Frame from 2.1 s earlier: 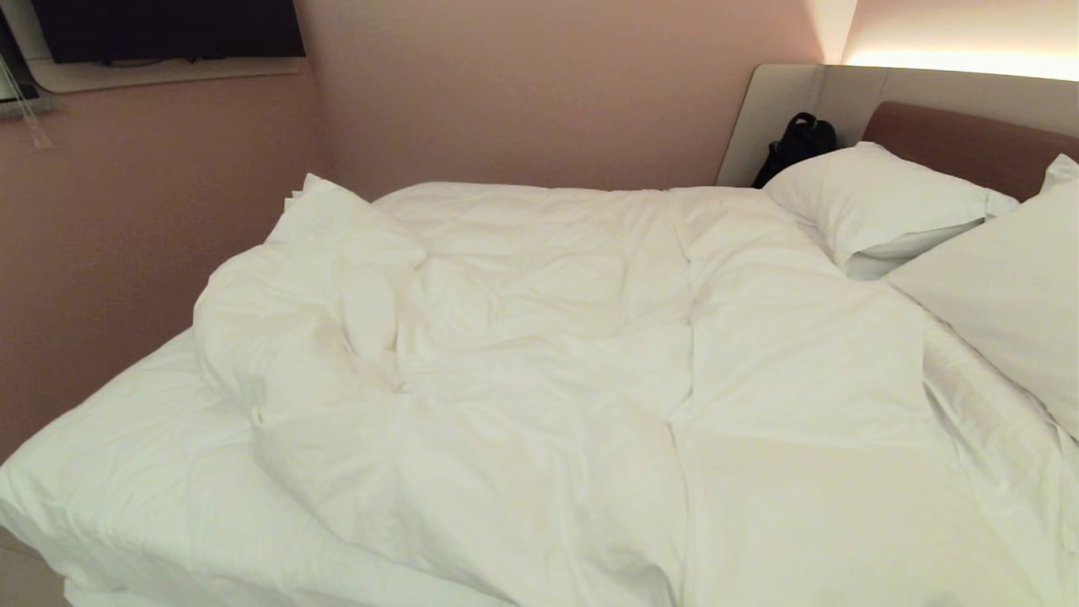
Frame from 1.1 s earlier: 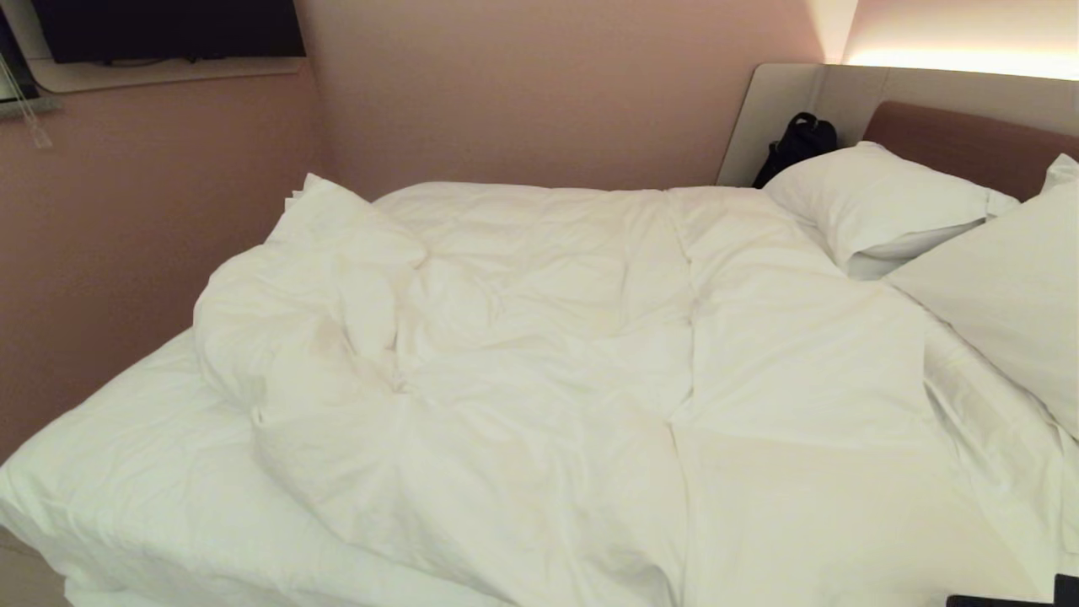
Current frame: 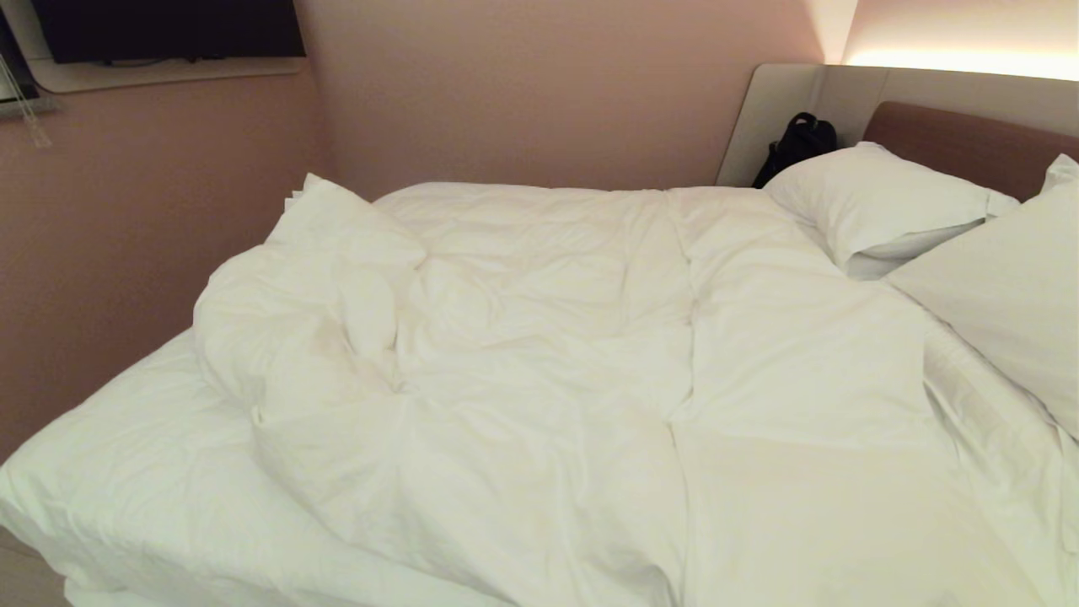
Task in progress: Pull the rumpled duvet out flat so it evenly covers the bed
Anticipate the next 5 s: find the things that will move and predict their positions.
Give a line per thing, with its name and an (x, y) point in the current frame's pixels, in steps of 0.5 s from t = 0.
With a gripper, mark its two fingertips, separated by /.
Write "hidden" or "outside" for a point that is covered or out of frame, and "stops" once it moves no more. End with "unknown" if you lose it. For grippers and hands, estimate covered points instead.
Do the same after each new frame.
white duvet: (614, 391) (614, 391) (614, 391) (614, 391) (614, 391) (614, 391) (615, 389) (620, 382) (625, 375) (635, 352) (636, 351)

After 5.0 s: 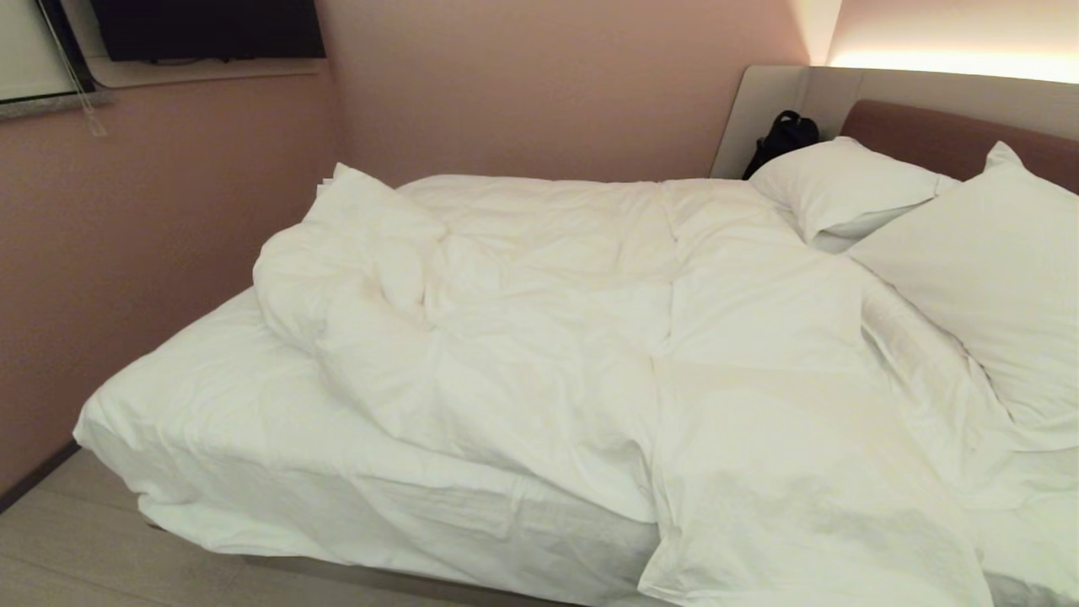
robot's right gripper: outside outside outside outside (1049, 587)/(1049, 587) (1001, 545)/(1001, 546) (1062, 530)/(1062, 530) (1019, 556)/(1019, 556) (985, 552)/(986, 552) (958, 551)/(986, 570) (943, 553)/(981, 577)

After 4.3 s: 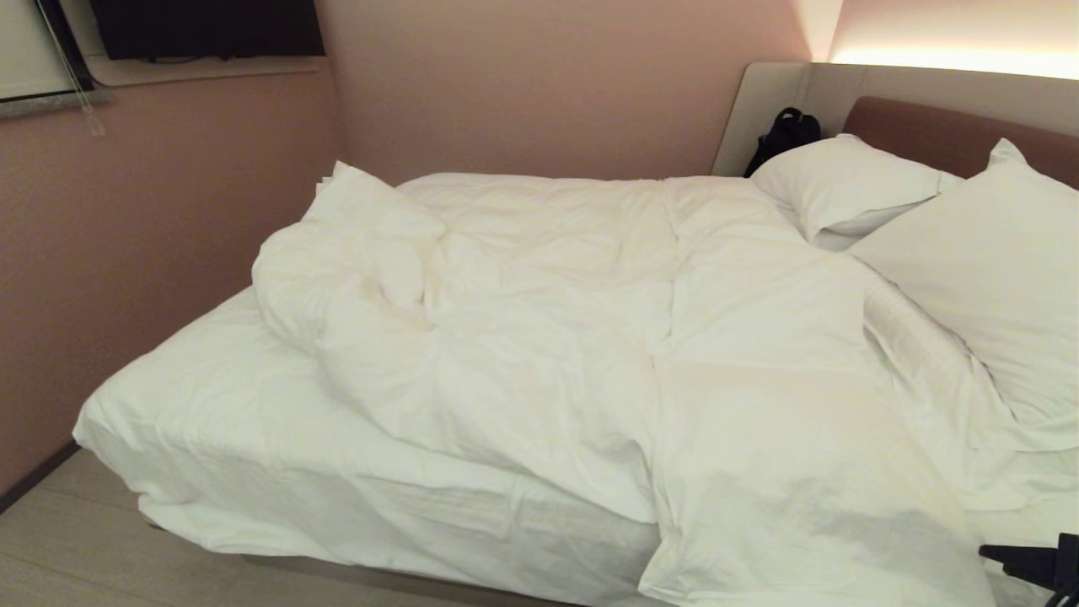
robot's right gripper: (967, 549)/(989, 563) (946, 553)/(982, 576) (928, 553)/(969, 578) (926, 549)/(975, 573) (919, 533)/(970, 551) (885, 545)/(935, 553) (872, 550)/(922, 555) (886, 556)/(908, 557) (897, 563)/(898, 563) (920, 566)/(920, 566) (999, 557)/(999, 557)

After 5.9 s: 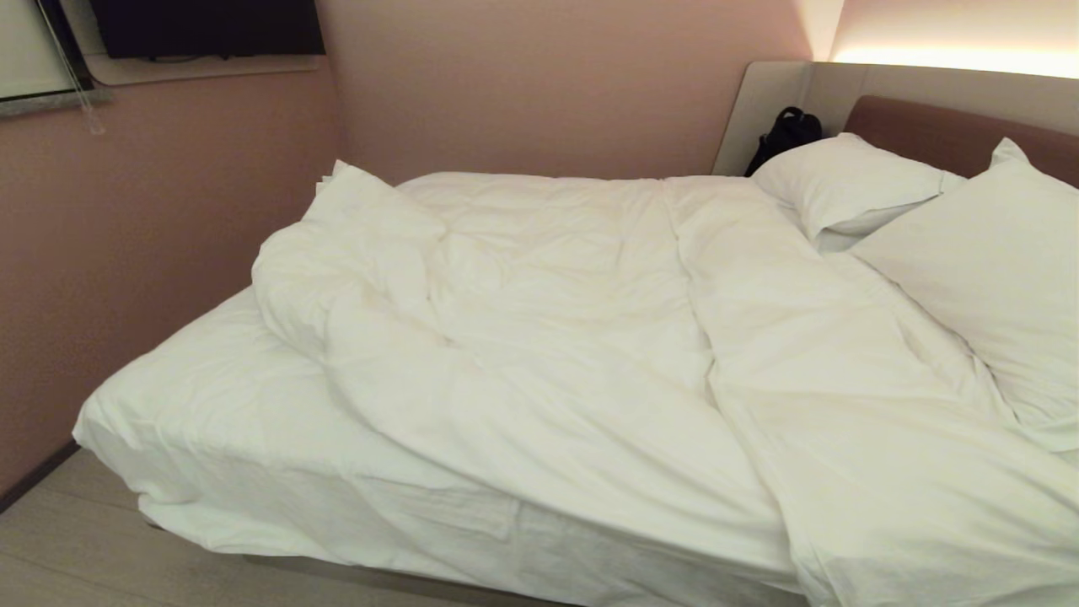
robot's right gripper: outside outside outside outside (1035, 509)/outside (961, 474)/(967, 475) (1037, 490)/(1037, 490) outside outside stops

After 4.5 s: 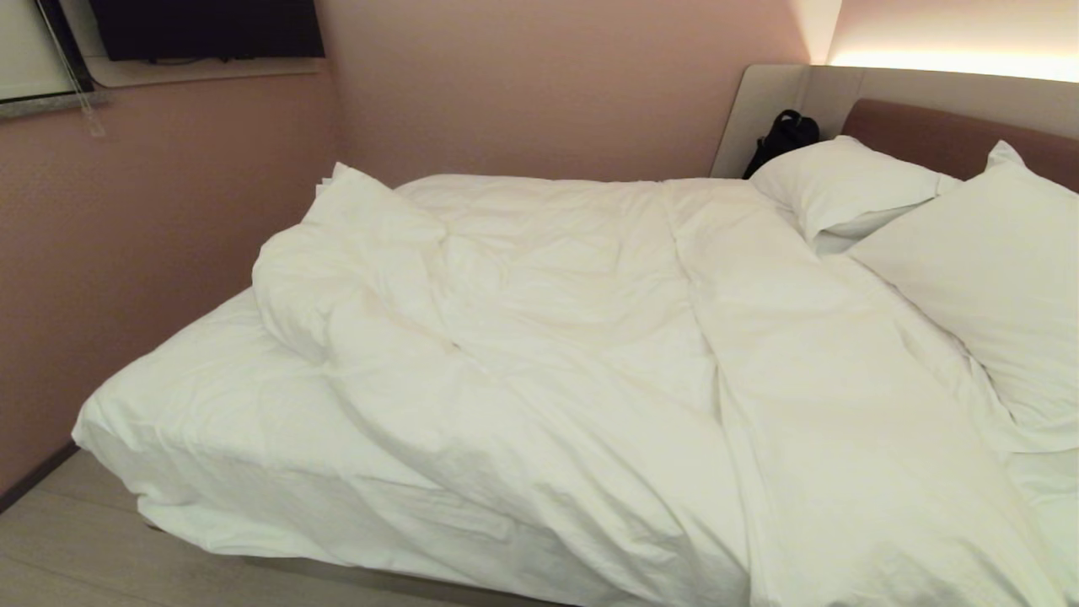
white duvet: (674, 368) (674, 368) (674, 368) (674, 368) (674, 368) (674, 368) (674, 368) (674, 368) (676, 368) (689, 368) (733, 368)

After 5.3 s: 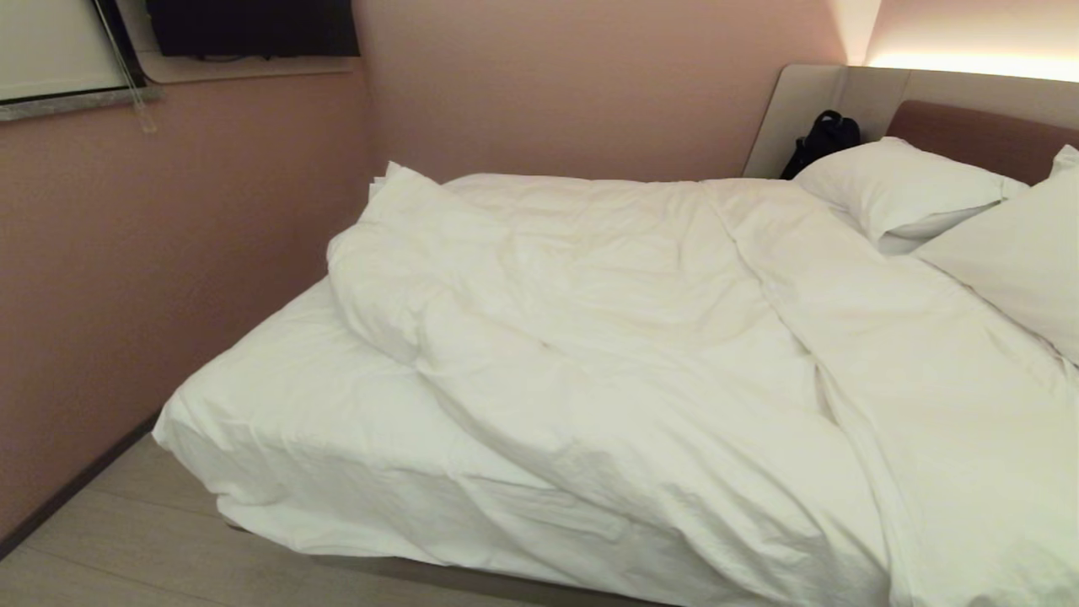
white duvet: (754, 366) (784, 361) (804, 358) (824, 356) (846, 353) (866, 351) (875, 351) (877, 351) (877, 351) (884, 361) (892, 371)

